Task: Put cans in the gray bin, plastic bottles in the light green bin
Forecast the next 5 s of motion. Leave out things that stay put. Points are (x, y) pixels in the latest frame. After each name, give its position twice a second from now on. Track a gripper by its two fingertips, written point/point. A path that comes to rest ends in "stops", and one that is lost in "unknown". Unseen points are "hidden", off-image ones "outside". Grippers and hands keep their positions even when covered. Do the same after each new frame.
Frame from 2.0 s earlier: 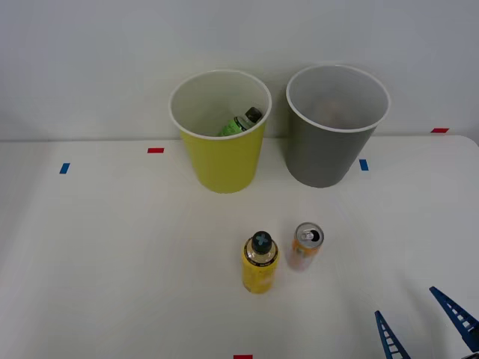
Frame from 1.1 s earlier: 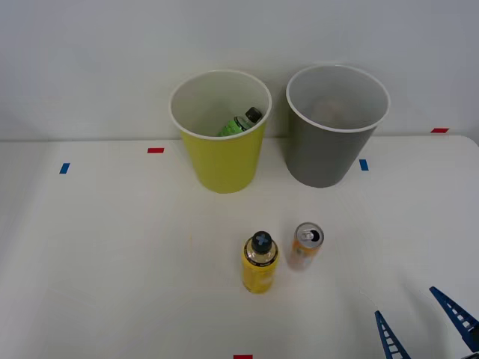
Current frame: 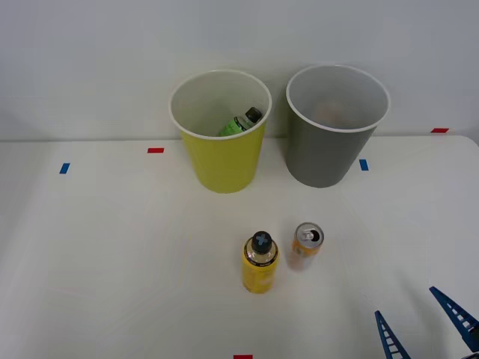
robot's right gripper: (381, 316)/(432, 294) (381, 316)/(432, 294) (376, 320)/(425, 299) (361, 309)/(409, 285) (335, 284)/(385, 263) (327, 284)/(375, 262) (318, 284)/(365, 263) (303, 266)/(348, 246) (285, 251)/(328, 233) (275, 240)/(318, 221) (276, 243)/(318, 221)

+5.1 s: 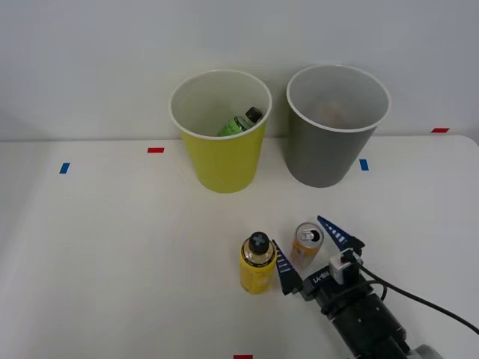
orange and pink can: (305, 246) (305, 246) (305, 245) (310, 242) (318, 240) (326, 227) (338, 174) (350, 123) (361, 82) (367, 52) (356, 69)
robot's right gripper: (276, 243)/(318, 221) (276, 245)/(318, 224) (286, 241)/(310, 229) (295, 233)/(297, 232) (301, 234)/(302, 234) (318, 222)/(319, 221) (334, 176)/(336, 175) (344, 95)/(346, 95) (363, 49)/(364, 49) (362, 39)/(363, 39) (356, 43)/(358, 43)

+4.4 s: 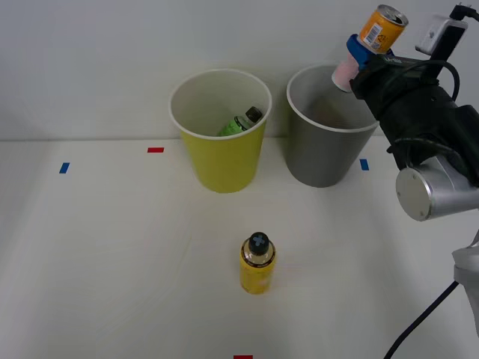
orange and pink can: (370, 49) (358, 65) (347, 82) (338, 98) (332, 113) (326, 127) stops
robot's right gripper: (362, 39)/(364, 39) (357, 42)/(359, 42) (349, 41)/(365, 43) (332, 40)/(380, 44) (331, 39)/(380, 43) (332, 38)/(380, 41) (349, 52)/(399, 54) (386, 107)/(441, 106) (404, 180)/(463, 175) (416, 234)/(476, 232) (423, 254)/outside

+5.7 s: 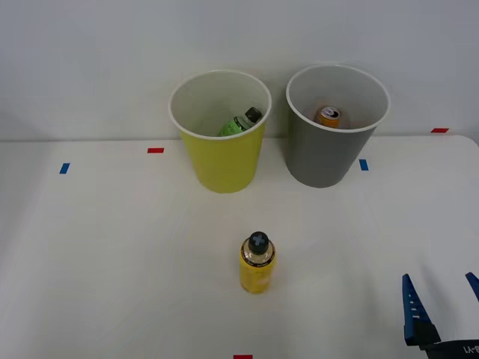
robot's right gripper: (408, 281)/(464, 280) (382, 296)/(427, 291) (385, 307)/(424, 298) (375, 306)/(418, 293) (371, 302)/(416, 288) (366, 295)/(411, 284) (372, 302)/(422, 286) (374, 302)/(425, 286) stops

